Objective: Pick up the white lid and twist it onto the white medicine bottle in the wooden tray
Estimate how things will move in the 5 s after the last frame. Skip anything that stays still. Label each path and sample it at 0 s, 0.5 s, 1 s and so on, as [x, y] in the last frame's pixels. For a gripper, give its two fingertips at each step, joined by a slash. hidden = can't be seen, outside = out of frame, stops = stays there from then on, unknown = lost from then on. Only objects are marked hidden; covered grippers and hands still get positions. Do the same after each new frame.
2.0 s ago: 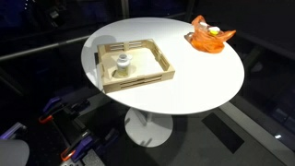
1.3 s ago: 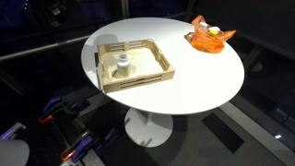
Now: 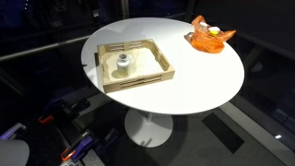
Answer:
gripper: [97, 24]/[88, 17] [112, 32]/[100, 26] [118, 34]/[105, 28] [121, 37]/[109, 31] [126, 47]/[113, 41] [131, 51]/[117, 46] [130, 57]/[117, 51] [132, 58]/[121, 53] stops

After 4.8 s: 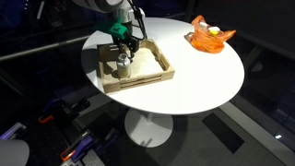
white lid: [128, 57] [128, 57] [128, 57] [128, 57] [128, 57] [128, 57] [128, 57] [128, 57] [129, 56] [132, 50] [134, 43]
gripper: [132, 58]/[122, 53] [130, 59]/[124, 56] [130, 59]/[124, 56] [127, 57]/[127, 57] [132, 57]/[125, 54] [135, 58]/[122, 52] [135, 61]/[122, 56] [131, 61]/[125, 59] [132, 60]/[126, 58] [135, 53]/[129, 50] [138, 47]/[132, 44]

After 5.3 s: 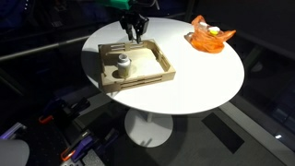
white lid: [135, 41] [130, 41] [122, 47] [121, 51] [121, 55] [122, 56] [122, 57] stops
gripper: [139, 43]/[132, 41] [134, 44]/[127, 41] [127, 50]/[120, 47] [122, 55]/[115, 51] [124, 58]/[116, 54] [124, 59]/[117, 55] [125, 59]/[118, 55] [126, 60]/[118, 56] [126, 61]/[119, 57] [125, 61]/[119, 57] [123, 63]/[118, 58]

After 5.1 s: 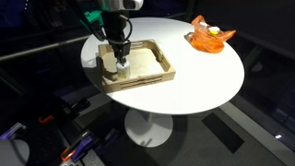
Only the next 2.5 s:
gripper: [123, 63]/[118, 58] [120, 63]/[117, 58] [118, 63]/[117, 57] [116, 67]/[114, 57] [117, 64]/[114, 52] [124, 58]/[115, 47]

